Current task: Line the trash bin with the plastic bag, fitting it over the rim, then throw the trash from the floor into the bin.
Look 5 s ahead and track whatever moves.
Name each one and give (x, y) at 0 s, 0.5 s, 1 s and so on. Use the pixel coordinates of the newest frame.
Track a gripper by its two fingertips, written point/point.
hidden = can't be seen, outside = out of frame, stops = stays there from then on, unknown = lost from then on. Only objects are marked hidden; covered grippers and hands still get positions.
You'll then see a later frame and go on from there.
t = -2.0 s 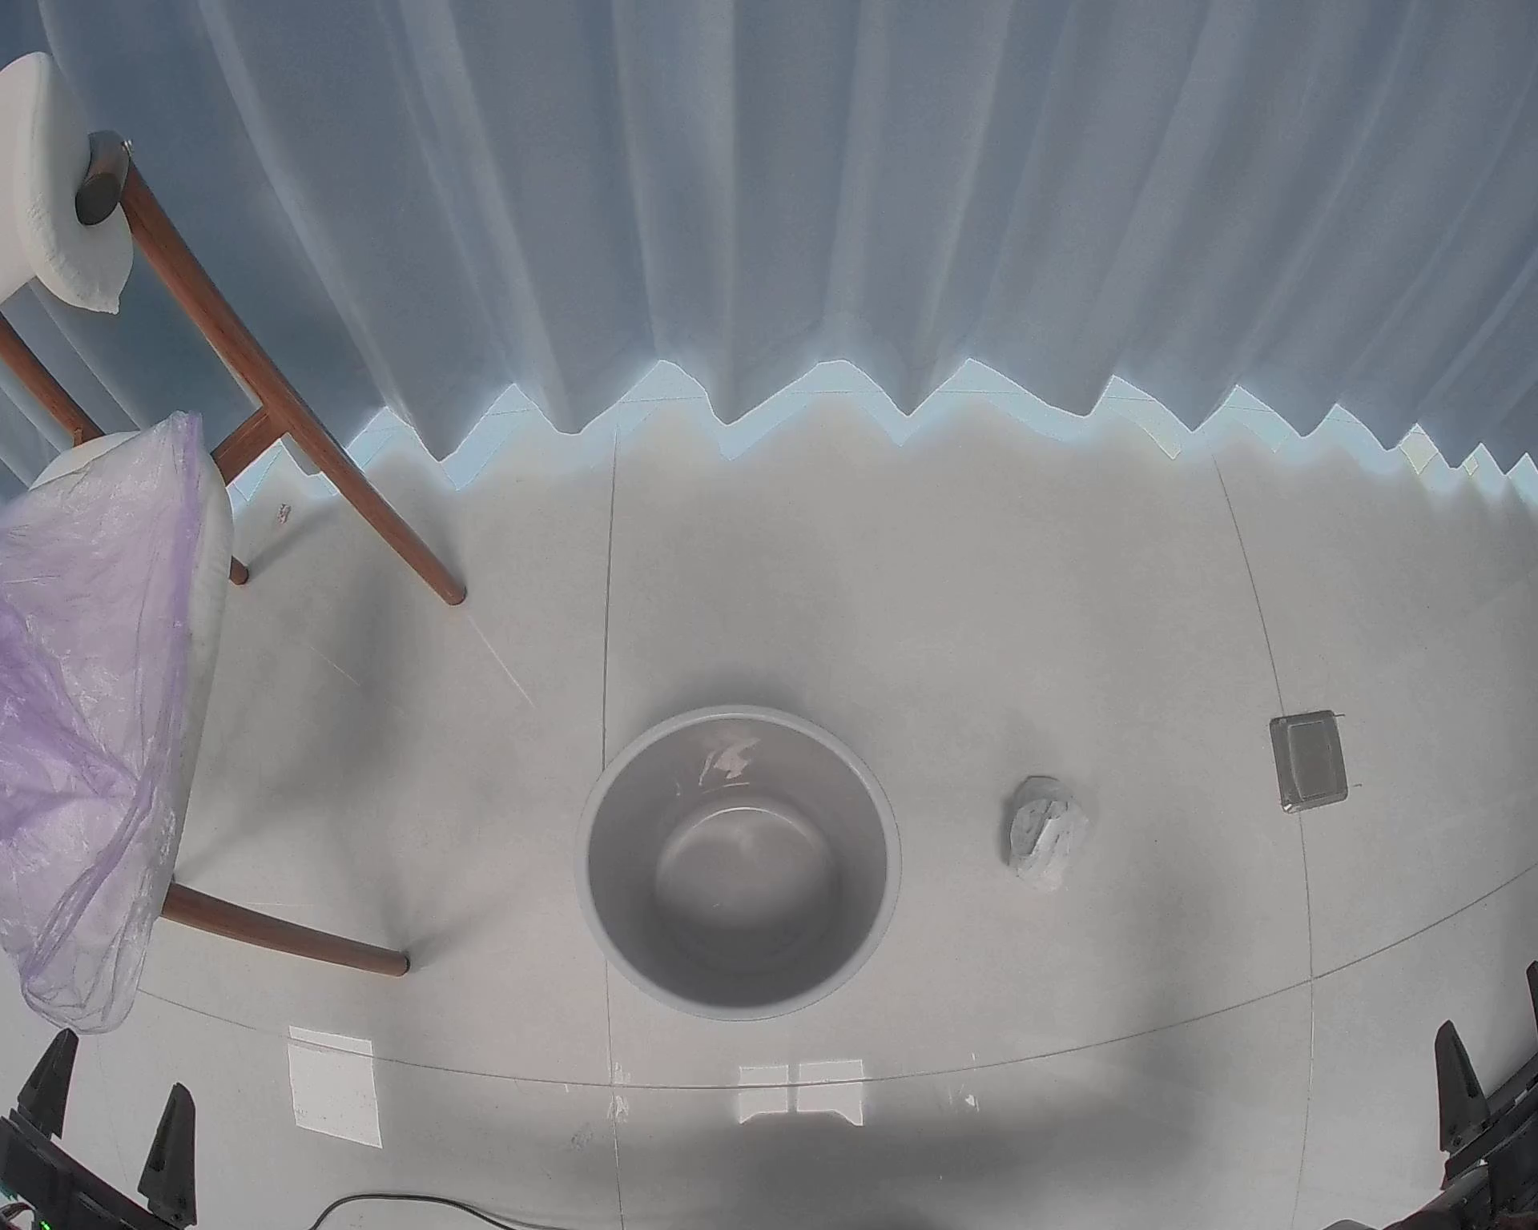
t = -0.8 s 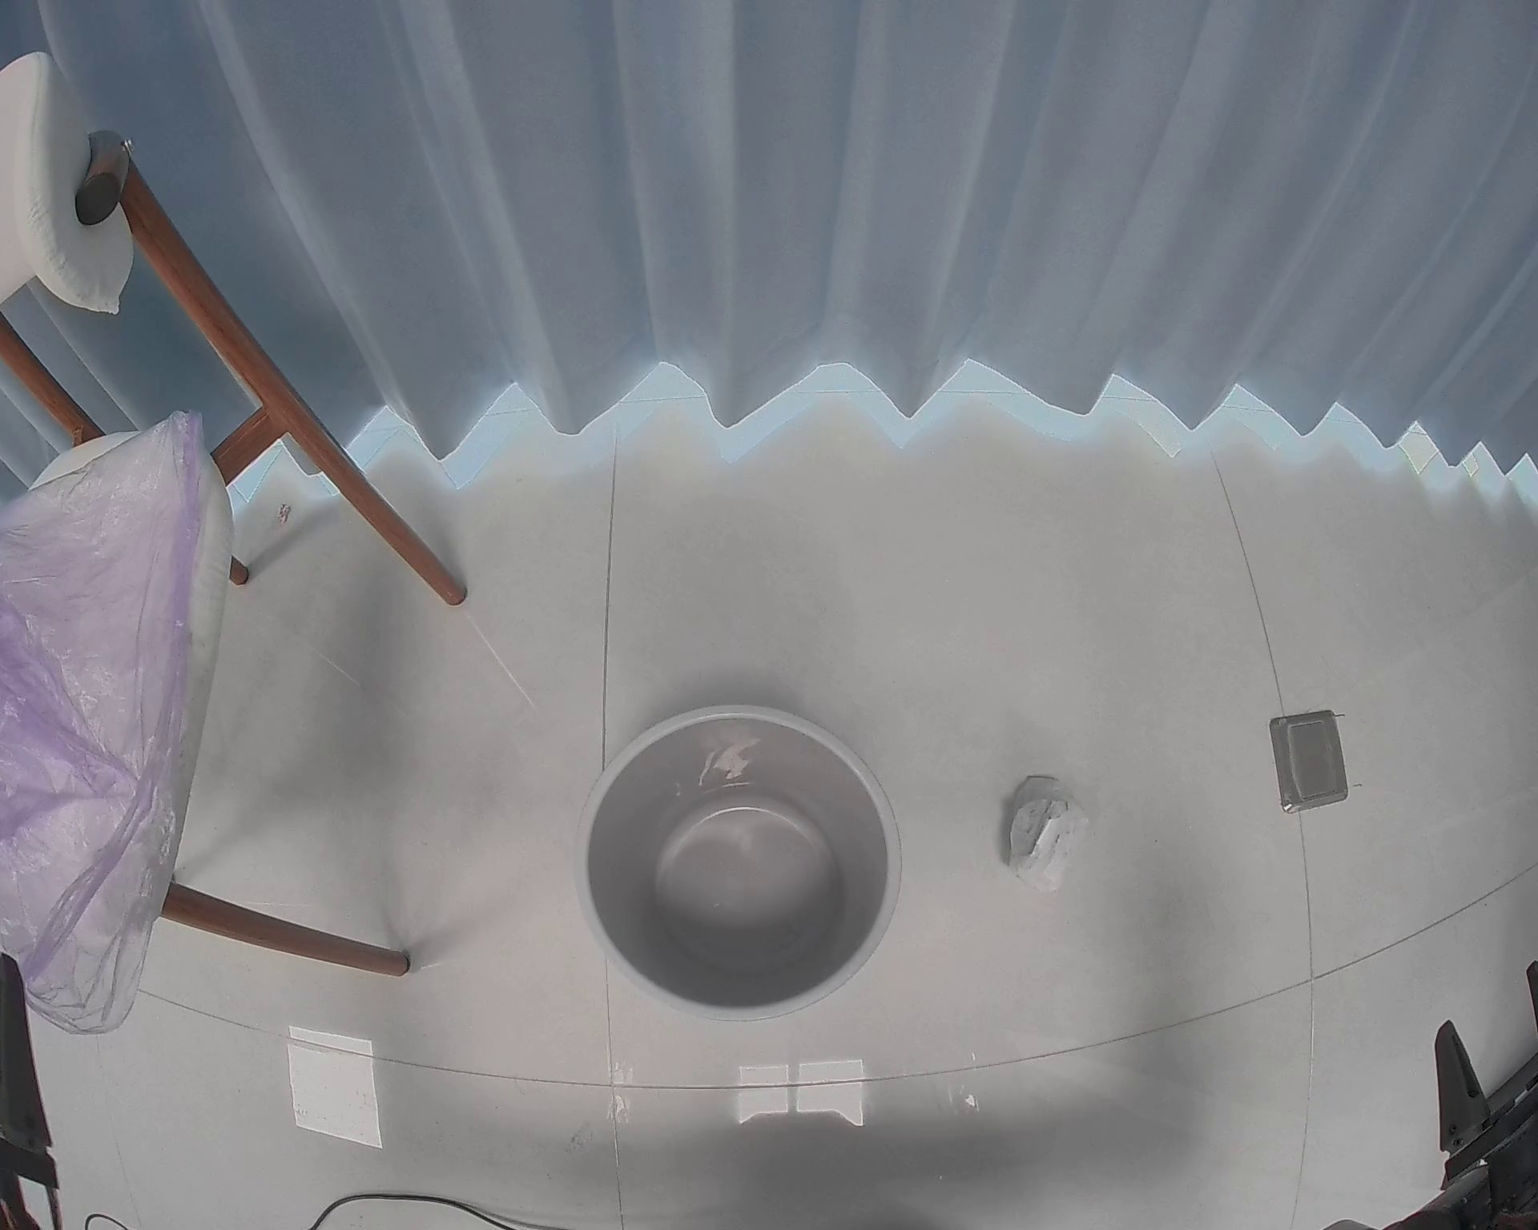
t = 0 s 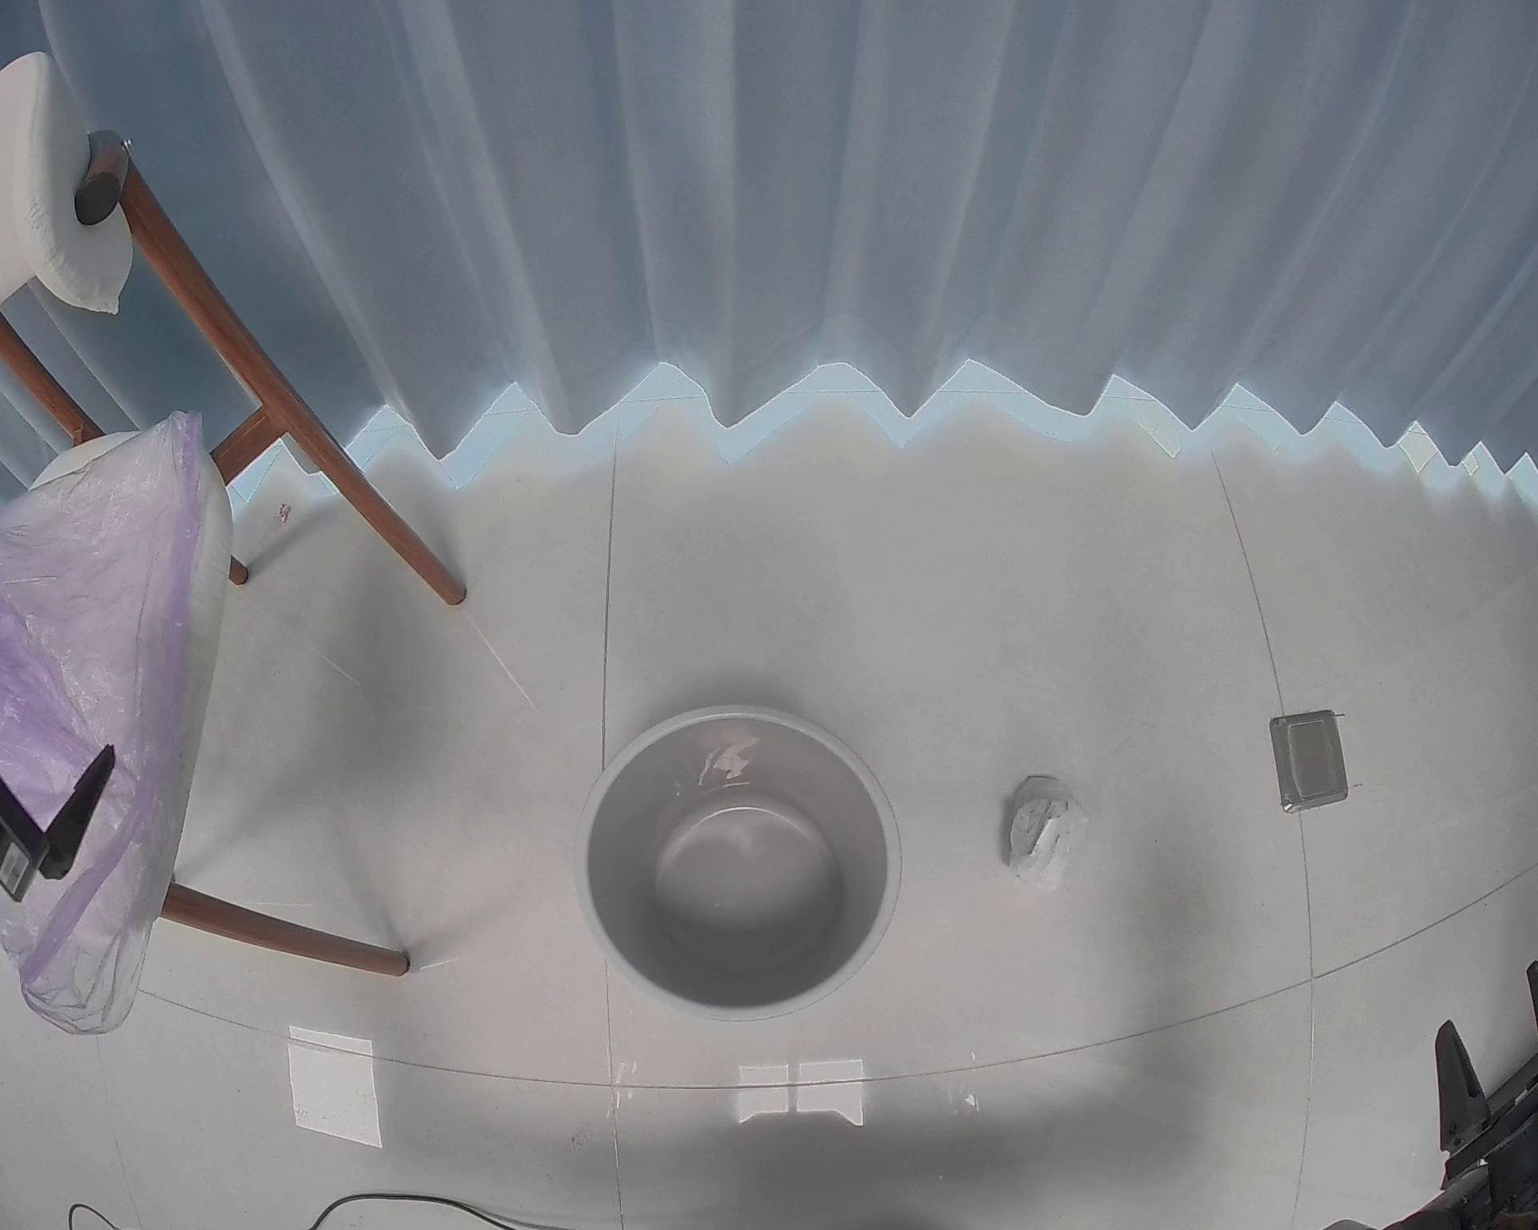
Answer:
robot's left gripper: outside/(103, 749) (184, 626)/(297, 799) (245, 691)/(356, 891) (72, 711)/(194, 862) (191, 708)/(292, 889) (40, 536)/(101, 721) (23, 687)/(109, 835) (74, 763)/(170, 897) (117, 709)/(210, 845) (137, 625)/(228, 755) (127, 646)/(210, 770)

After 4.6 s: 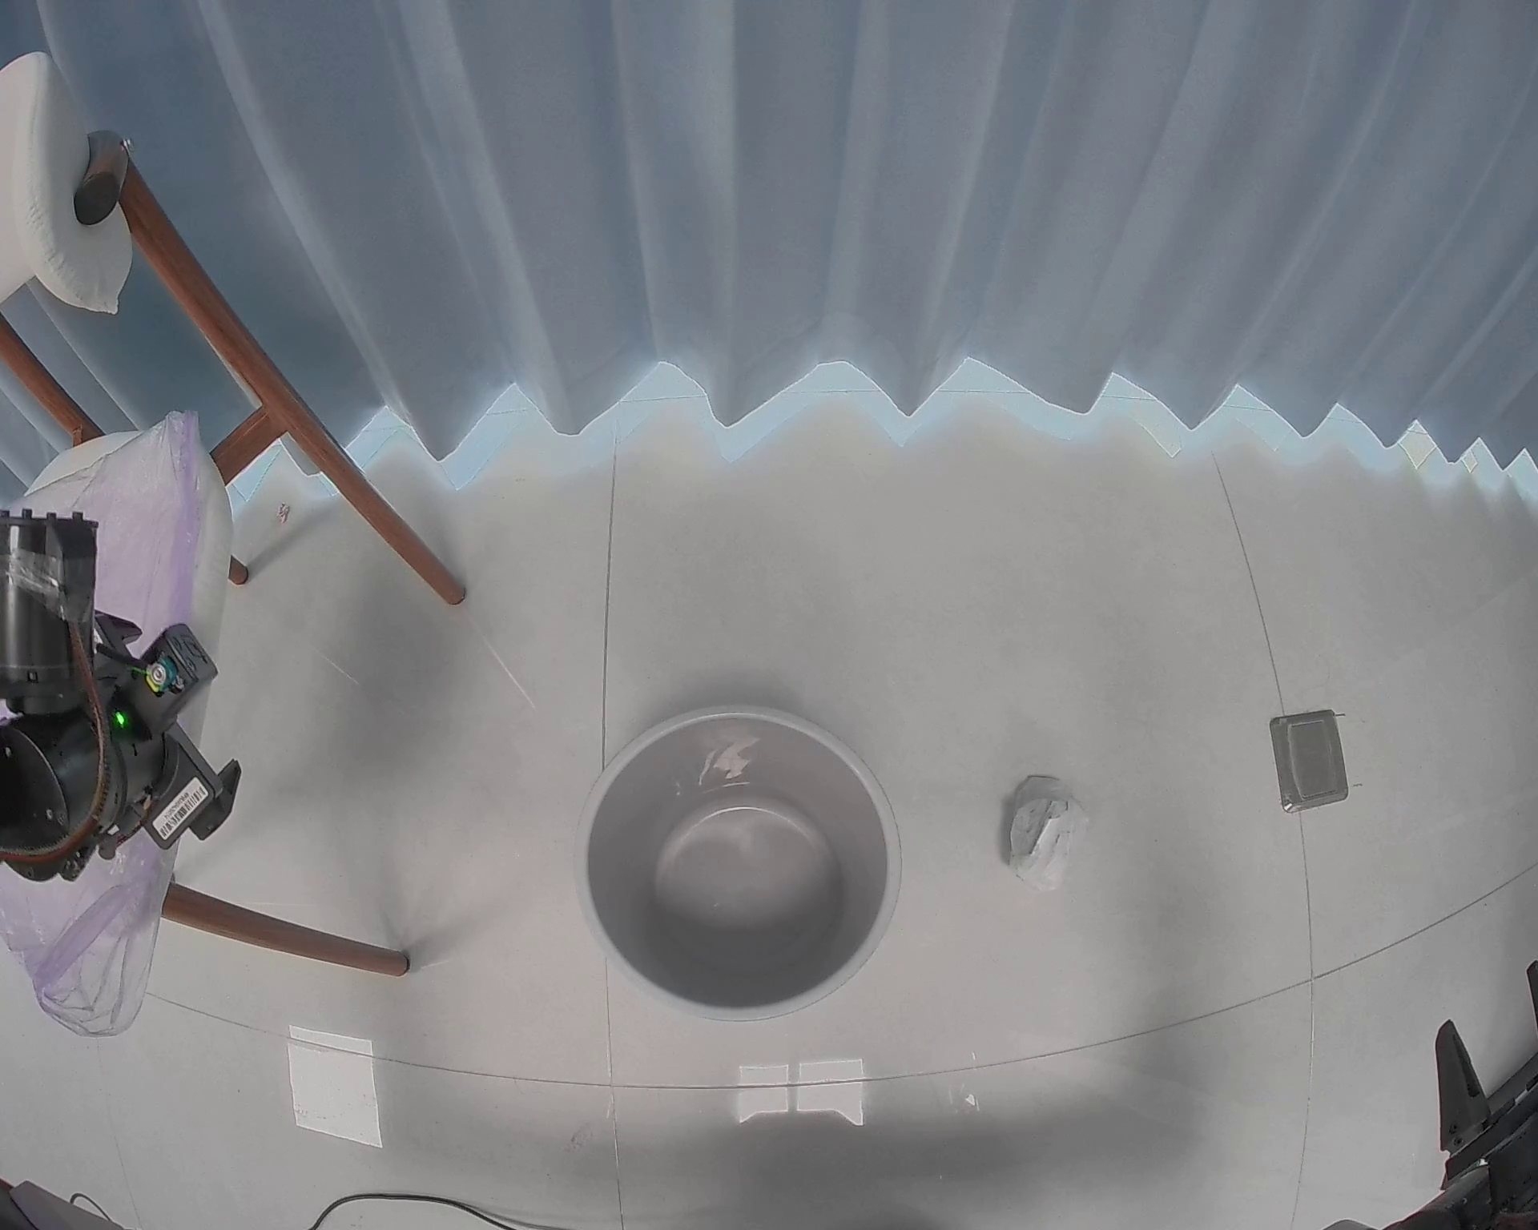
purple plastic bag: (79, 718) (80, 722) (81, 725) (167, 734) (274, 745) (462, 795) (650, 845) (687, 850) (696, 828) (694, 819) (657, 815)
robot's left gripper: (137, 638)/(228, 765) (128, 650)/(211, 773) (162, 731)/(166, 737) (238, 775)/(244, 780) (386, 621)/(392, 623) (735, 609)/(742, 613) (762, 692)/(769, 695) (622, 779)/(628, 781) (650, 705)/(656, 706) (638, 784)/(644, 786) (505, 697)/(511, 698)

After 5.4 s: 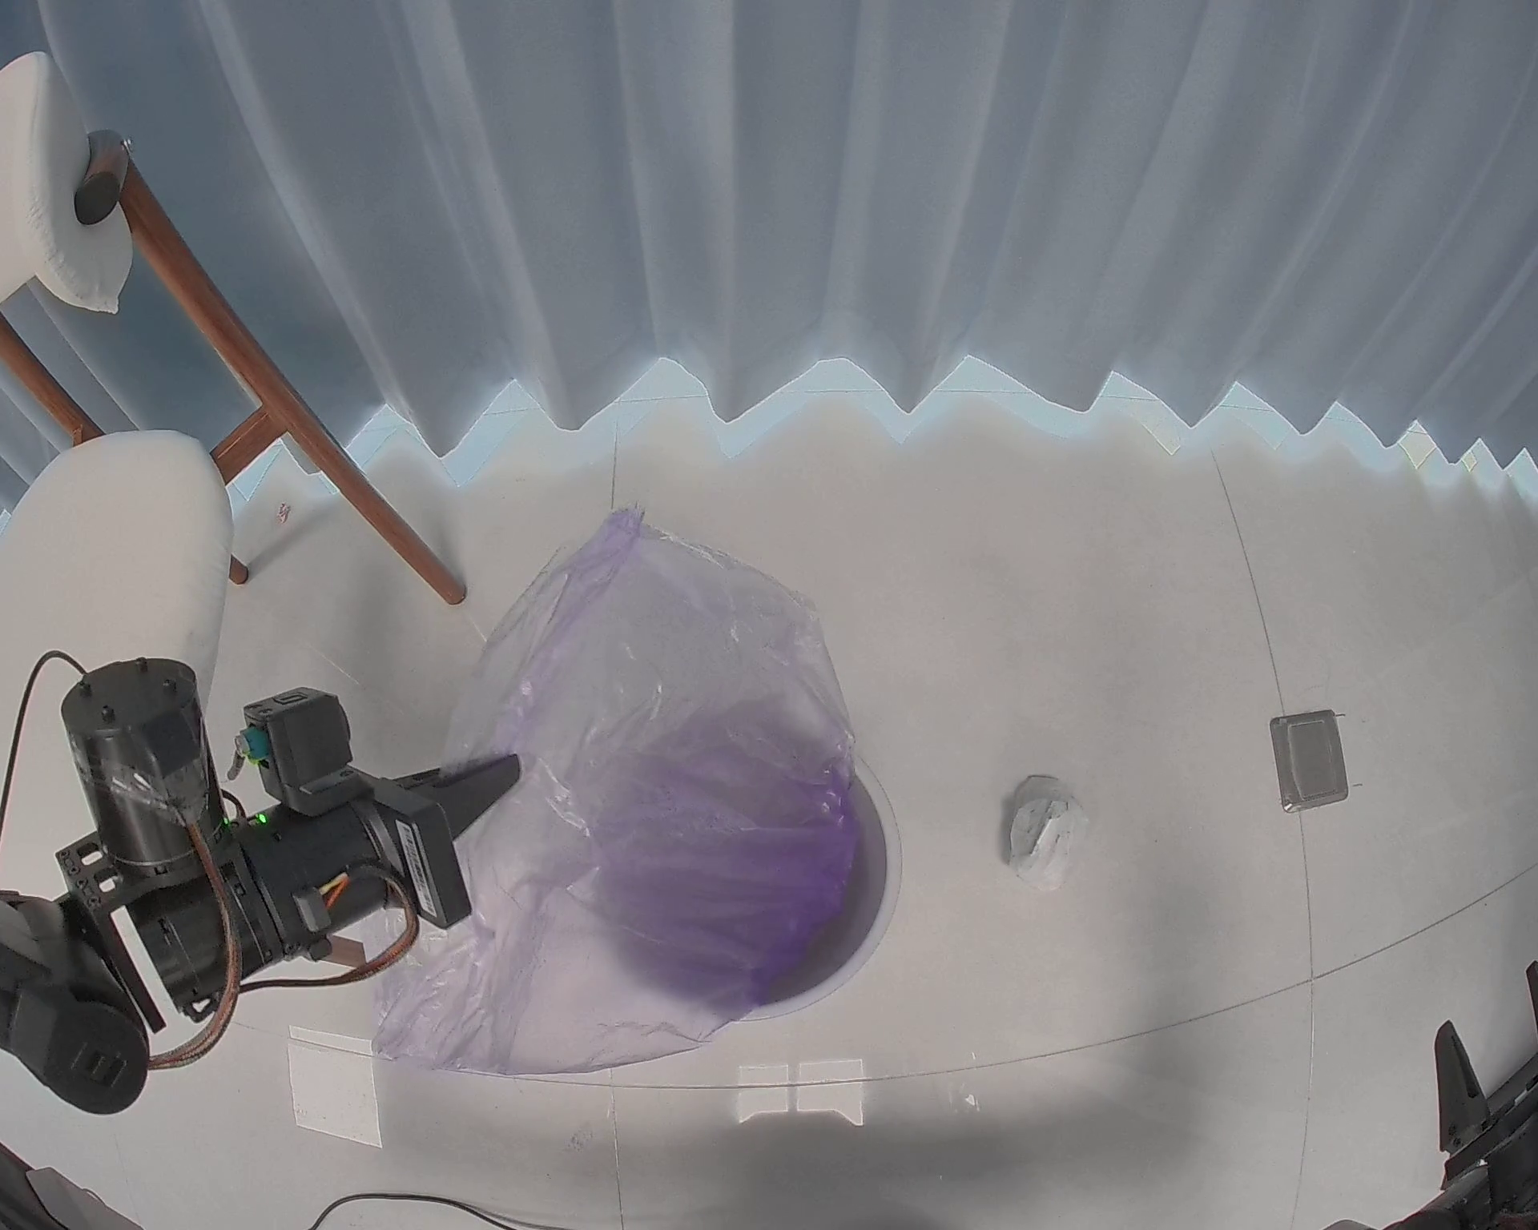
purple plastic bag: (625, 822) (675, 822) (675, 829) (669, 859) (676, 857) (635, 867) (627, 878) (611, 905) (592, 960) (601, 965) (611, 968)
robot's left gripper: (509, 766)/(515, 767) (615, 798)/(621, 801) (599, 841)/(605, 844) (577, 793)/(583, 796) (591, 794)/(597, 796) (595, 794)/(602, 796) (605, 819)/(611, 822) (615, 850)/(621, 853) (611, 844)/(617, 847) (611, 843)/(618, 845) (634, 836)/(640, 837)
robot's right gripper: (1448, 1029)/(1530, 975) (1448, 1029)/(1530, 975) (1448, 1029)/(1530, 975) (1448, 1029)/(1530, 975) (1517, 929)/outside (1324, 824)/(1354, 851) (1029, 763)/(1067, 783) (771, 723)/(777, 726) (661, 893)/(667, 896) (717, 885)/(723, 887) (889, 890)/(895, 892)

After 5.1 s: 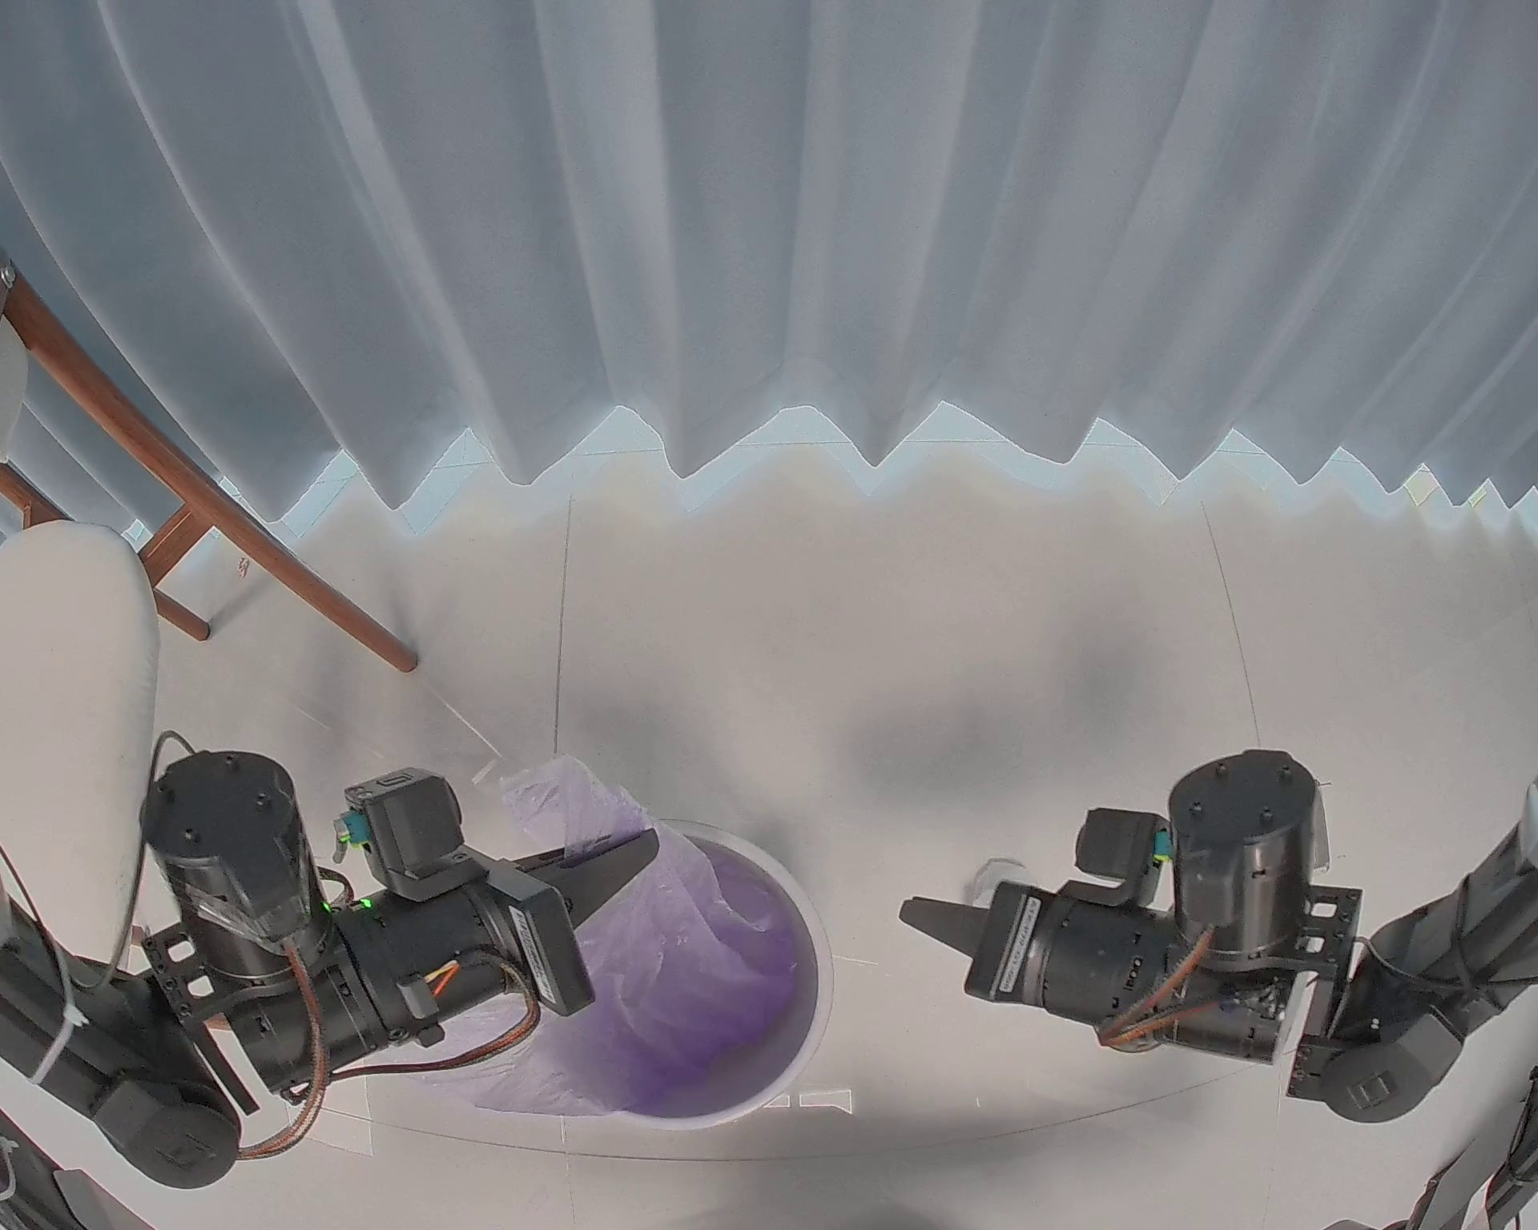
purple plastic bag: (613, 968) (630, 961) (633, 986) (638, 994) (633, 998) (625, 992) (618, 985) (593, 1014) (568, 1042) (554, 1058) (559, 1056)
robot's left gripper: (645, 839)/(651, 841) (654, 891)/(660, 894) (663, 1025)/(667, 1033) (682, 1068)/(686, 1076) (732, 1034)/(735, 1042) (707, 1003)/(708, 1011) (645, 1116)/(640, 1124) outside (537, 1218)/(533, 1224) (546, 1213)/(542, 1219) (550, 1209)/(546, 1216)
robot's right gripper: (911, 916)/(917, 917) (930, 982)/(937, 982) (884, 961)/(1001, 943) (796, 928)/(933, 902) (813, 958)/(950, 923) (858, 933)/(990, 900) (827, 913)/(963, 890) (822, 947)/(956, 923) (800, 1024)/(935, 986) (770, 1036)/(908, 993) (762, 1047)/(897, 1006)

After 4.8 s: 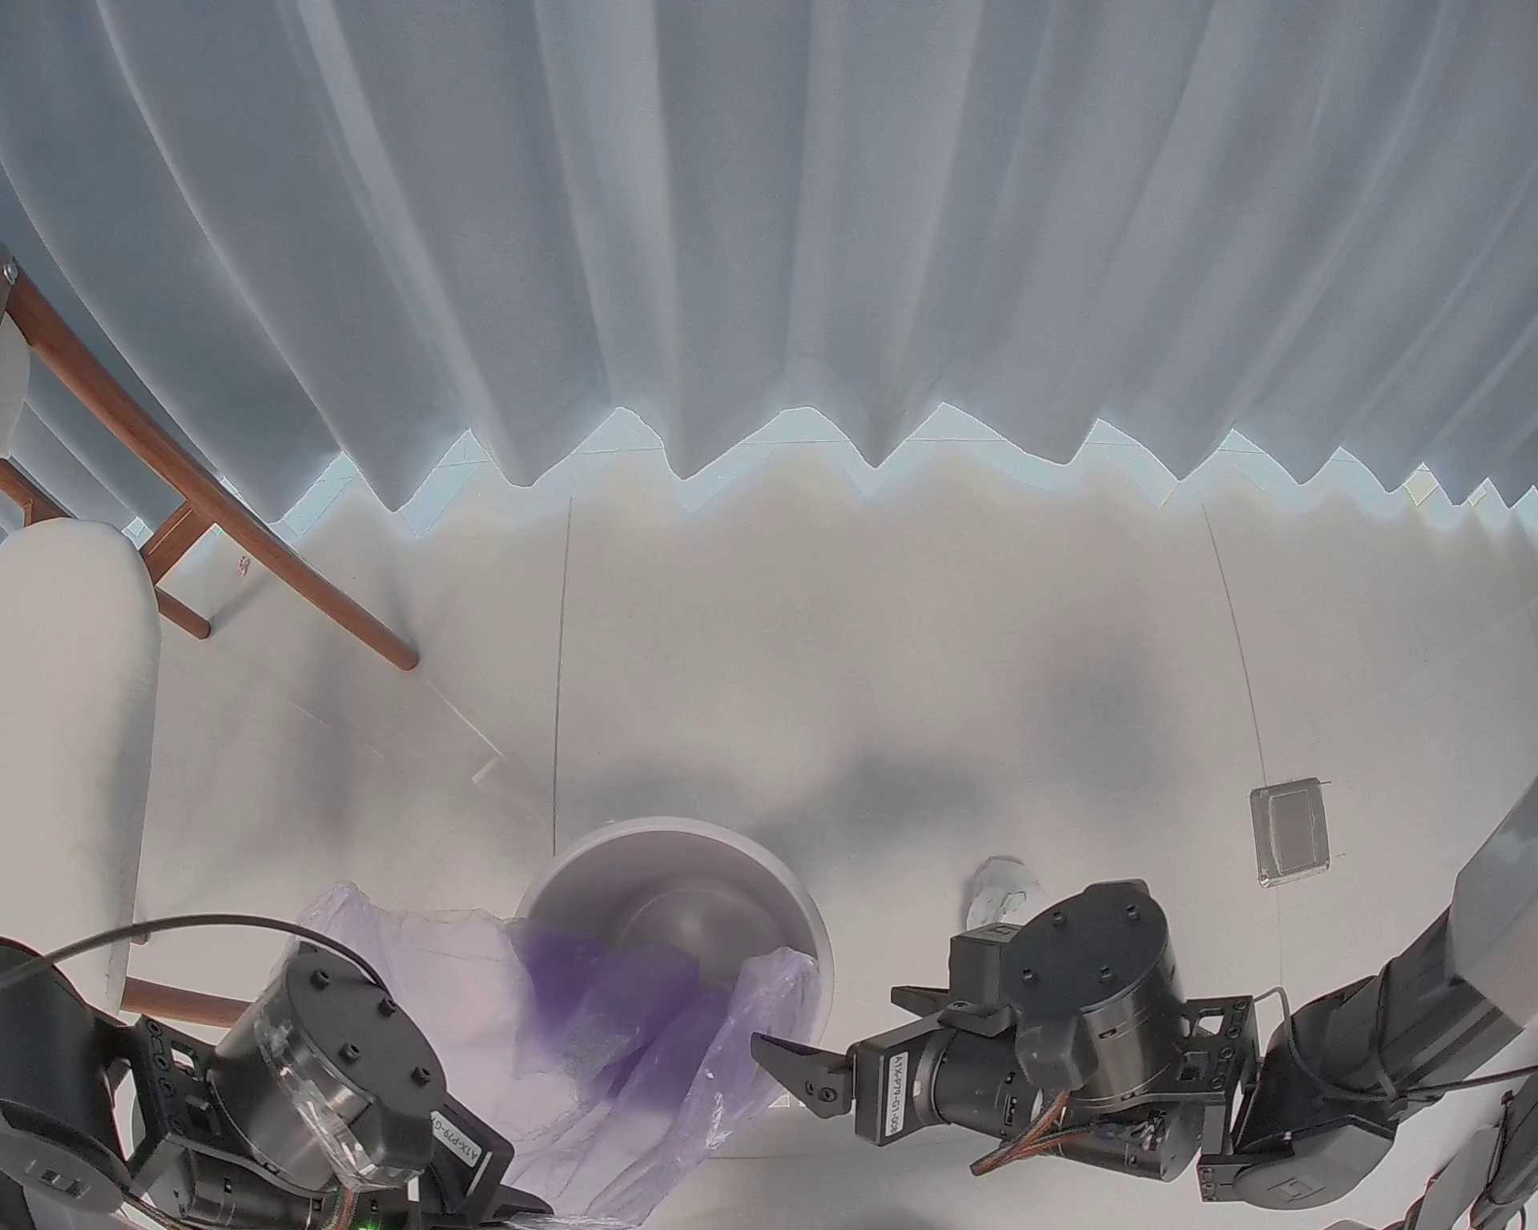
purple plastic bag: (555, 1057) (565, 1054) (570, 1050) (570, 1045) (570, 1043) (570, 1038) (565, 1028) (570, 1025) (592, 1023) (621, 1027) (637, 1024)
robot's left gripper: (547, 1211)/(543, 1217) (546, 1205)/(543, 1211) (539, 1197)/(536, 1204) (538, 1195)/(535, 1202) (539, 1193)/(536, 1199) (547, 1187)/(544, 1194) (561, 1177)/(558, 1185) (559, 1176)/(556, 1183) (585, 1138)/(570, 1193) (567, 1056)/outside (510, 956)/(581, 1142)
robot's right gripper: (764, 1043)/(900, 1002) (770, 1037)/(904, 999) (799, 1051)/(932, 1009) (812, 1054)/(943, 1011) (811, 1028)/(941, 991) (798, 1038)/(928, 1002) (764, 1026)/(895, 994) (813, 1009)/(822, 1007) (829, 1024)/(836, 1022) (853, 1025)/(860, 1023) (881, 994)/(888, 992)

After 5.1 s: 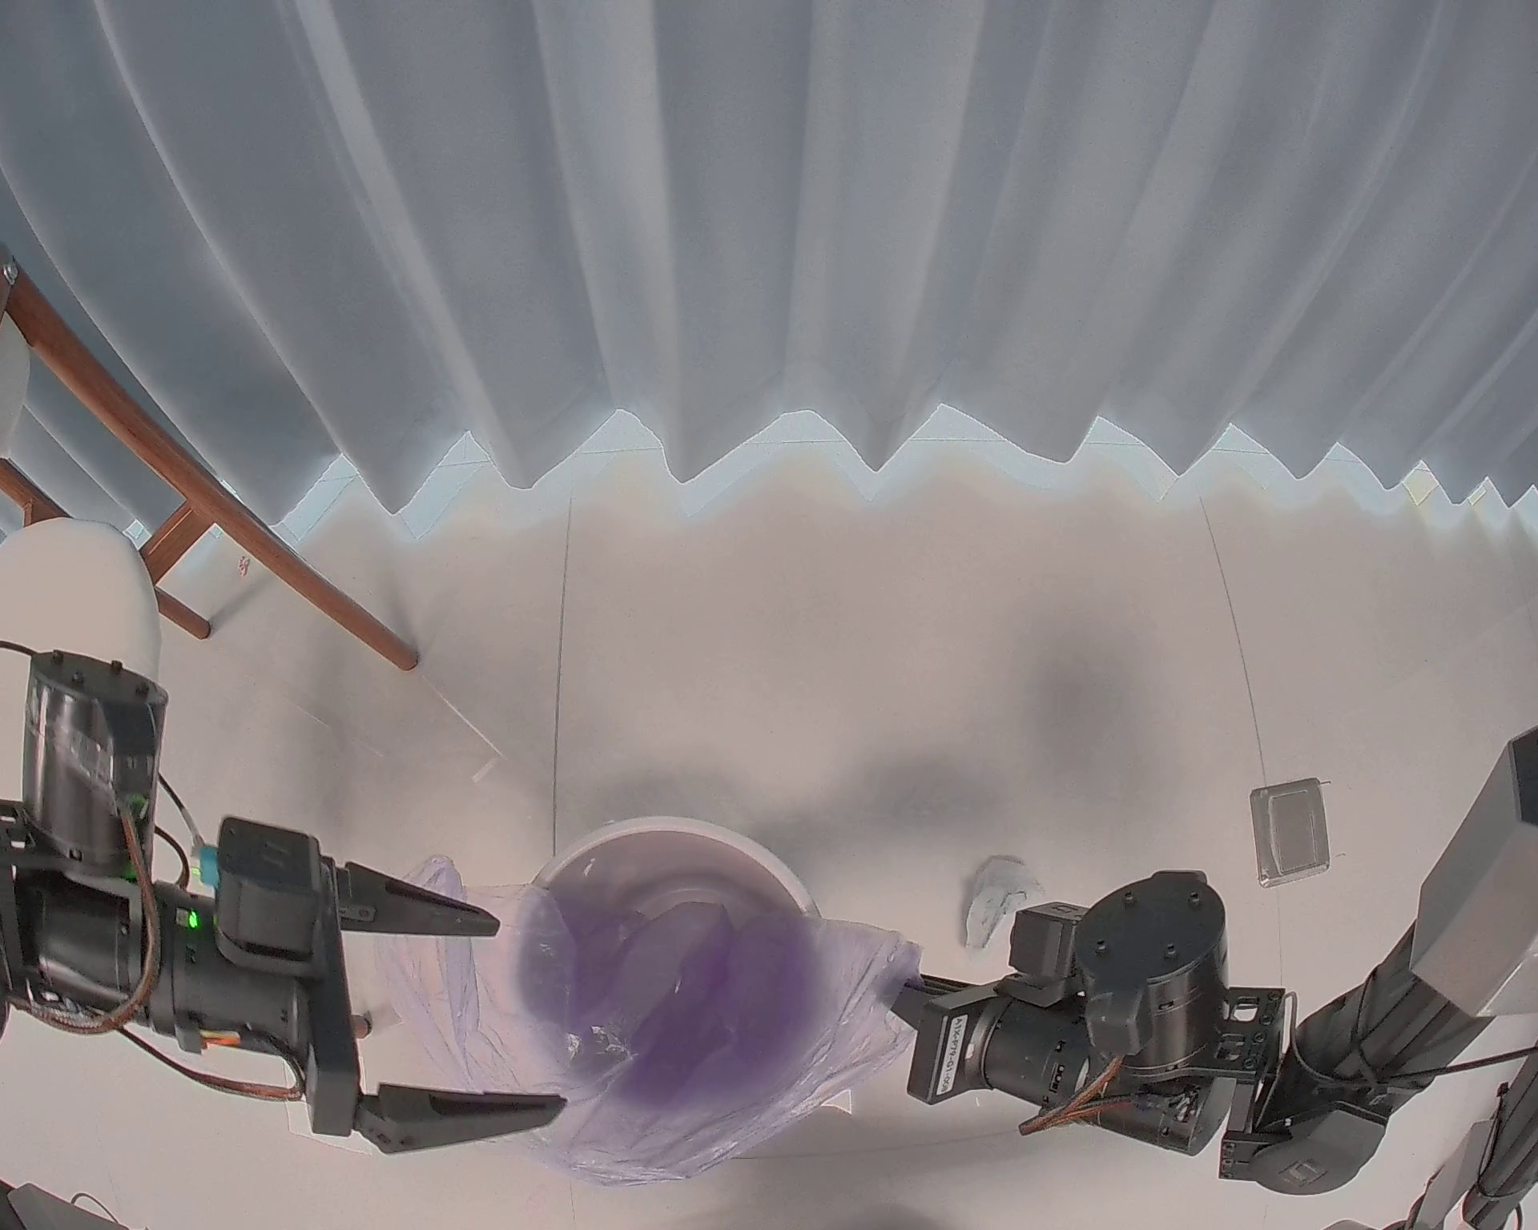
purple plastic bag: (639, 1023) (639, 1023) (637, 1021) (649, 1021) (649, 995) (668, 961) (666, 956) (668, 966) (668, 968) (666, 975) (661, 986)
robot's left gripper: (496, 929)/(558, 1106) (480, 894)/(482, 1054) (501, 861)/(504, 1005) (525, 872)/(513, 1028) (483, 922)/(477, 1075) (467, 1048)/(459, 1203) (434, 943)/(439, 1091) (459, 953)/(467, 1094) (459, 952)/(469, 1084) (459, 958)/(473, 1077) (459, 1043)/(459, 1049)
robot's right gripper: (885, 989)/(892, 987) (903, 993)/(909, 992) (888, 1013)/(895, 1011) (896, 1014)/(903, 1012) (906, 919)/(912, 919) (917, 810)/(923, 810) (918, 825)/(924, 825) (926, 830)/(932, 830) (926, 832)/(932, 832) (924, 838)/(930, 838) (907, 856)/(913, 856)

